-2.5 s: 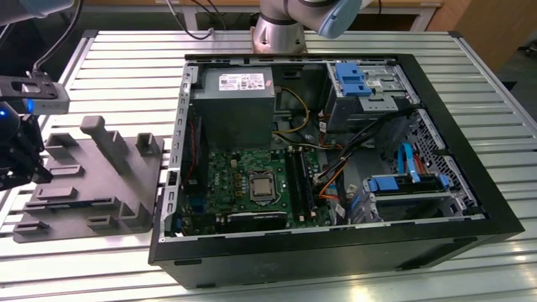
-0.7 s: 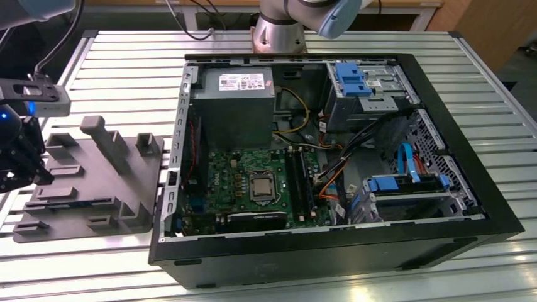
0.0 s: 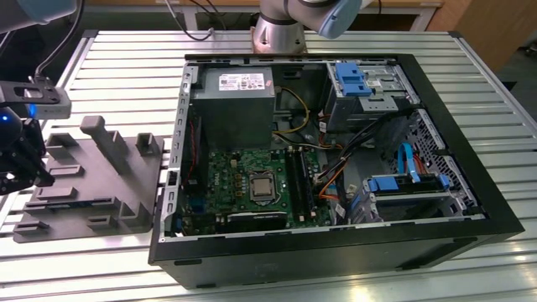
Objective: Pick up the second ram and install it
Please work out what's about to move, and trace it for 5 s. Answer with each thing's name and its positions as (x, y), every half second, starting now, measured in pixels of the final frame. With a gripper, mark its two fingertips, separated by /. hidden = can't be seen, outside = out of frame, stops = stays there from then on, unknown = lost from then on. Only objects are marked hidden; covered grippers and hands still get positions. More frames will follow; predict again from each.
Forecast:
gripper: (48, 187)/(48, 187) (49, 188)/(49, 189) (50, 190)/(50, 190) (50, 192)/(50, 192) (50, 194)/(50, 194) (51, 195)/(51, 196) (52, 197)/(52, 197) (53, 198)/(53, 199) (54, 199)/(54, 199) stops

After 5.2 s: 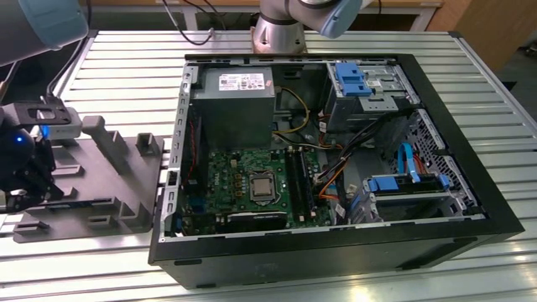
gripper: (58, 201)/(58, 201) (59, 202)/(59, 202) (60, 204)/(59, 204) (60, 205)/(60, 205) (61, 205)/(60, 205) (61, 203)/(60, 207) (62, 199)/(59, 211) (63, 200)/(60, 211) stops

